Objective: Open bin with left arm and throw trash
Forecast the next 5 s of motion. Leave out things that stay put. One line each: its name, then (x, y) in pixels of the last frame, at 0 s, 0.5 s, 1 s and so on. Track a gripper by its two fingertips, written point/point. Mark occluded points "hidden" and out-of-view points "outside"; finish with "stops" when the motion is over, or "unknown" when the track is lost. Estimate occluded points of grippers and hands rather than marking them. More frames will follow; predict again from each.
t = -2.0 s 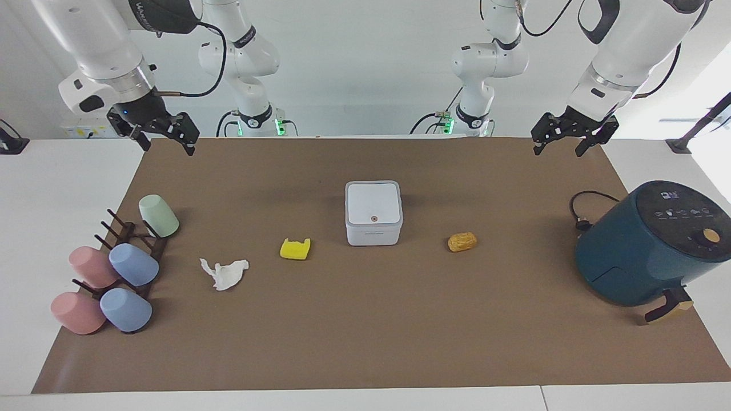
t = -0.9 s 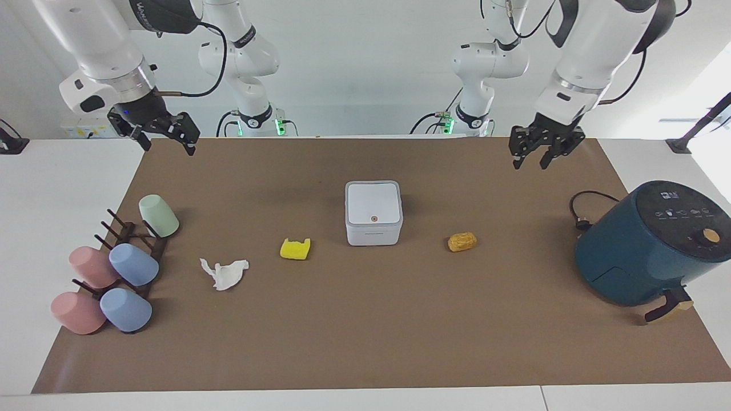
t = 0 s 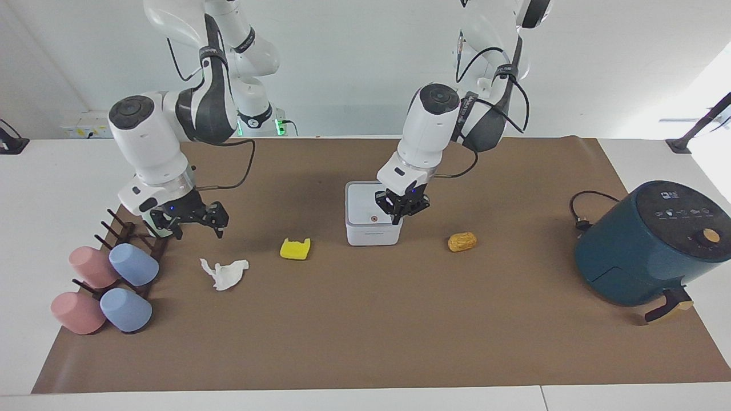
crumpled white tissue: (225, 274) (225, 274) (225, 274) (227, 274) (226, 273) (230, 266) (260, 248) (322, 224) (359, 213) (365, 217) (368, 218)
robot's left gripper: (395, 223)/(395, 223) (381, 225)/(381, 225) (376, 222)/(376, 222) (374, 220)/(375, 220) (374, 220)/(374, 220) (390, 209)/(390, 209) (460, 206)/(469, 207) (475, 220)/(509, 227) (472, 231)/(504, 232) (472, 242)/(487, 223) (464, 244)/(460, 219)
robot's right gripper: (180, 234)/(218, 233) (201, 269)/(237, 260) (210, 285)/(243, 273) (214, 278)/(246, 266) (217, 276)/(244, 266) (228, 269)/(231, 268) (251, 248)/(252, 248) (330, 222)/(331, 222) (367, 206)/(367, 206) (366, 201)/(380, 201) (348, 196)/(380, 196)

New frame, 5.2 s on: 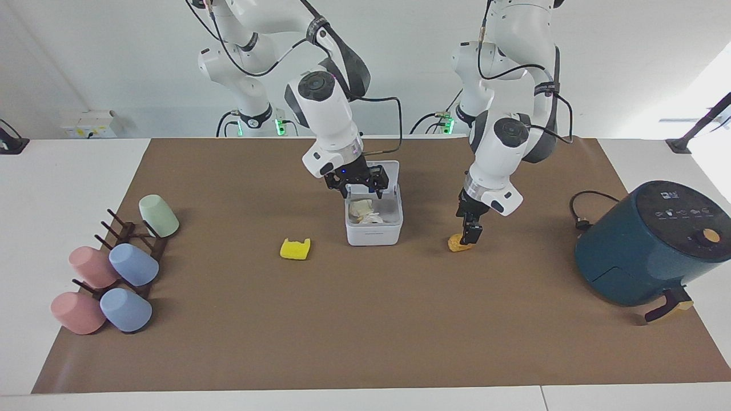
yellow sponge piece: (295, 249) (295, 249) (299, 244) (298, 241) (295, 239) (284, 225) (292, 211) (324, 205) (359, 195) (377, 195) (373, 204)
orange-brown food scrap: (461, 242) (459, 242) (459, 244) (433, 235) (400, 220) (386, 208) (385, 211) stops
robot's left gripper: (466, 246)/(459, 220) (465, 251)/(455, 227) (465, 251)/(460, 240) (457, 254)/(458, 244) (388, 224)/(400, 220) (374, 209)/(388, 208) (368, 206)/(391, 205) (382, 211)/(412, 207) (486, 211)/(517, 205) (544, 182)/(580, 179) (542, 160)/(579, 157)
robot's right gripper: (333, 205)/(366, 202) (280, 245)/(313, 238) (277, 253)/(306, 244) (288, 250)/(302, 246) (292, 242)/(293, 242) (279, 230)/(280, 230) (296, 209)/(296, 209) (317, 209)/(318, 210) (367, 199)/(367, 199) (378, 187)/(385, 187) (359, 188)/(390, 188)

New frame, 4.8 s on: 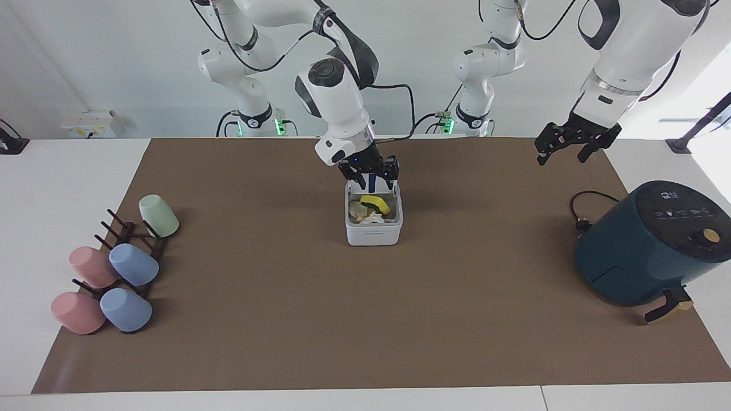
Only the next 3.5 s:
robot's right gripper: (366, 188)/(390, 188) (328, 205)/(362, 205) (246, 209)/(283, 208) (177, 182)/(217, 182) (148, 170)/(190, 173) (154, 169)/(195, 172) (158, 165)/(198, 168) (160, 165)/(200, 167)

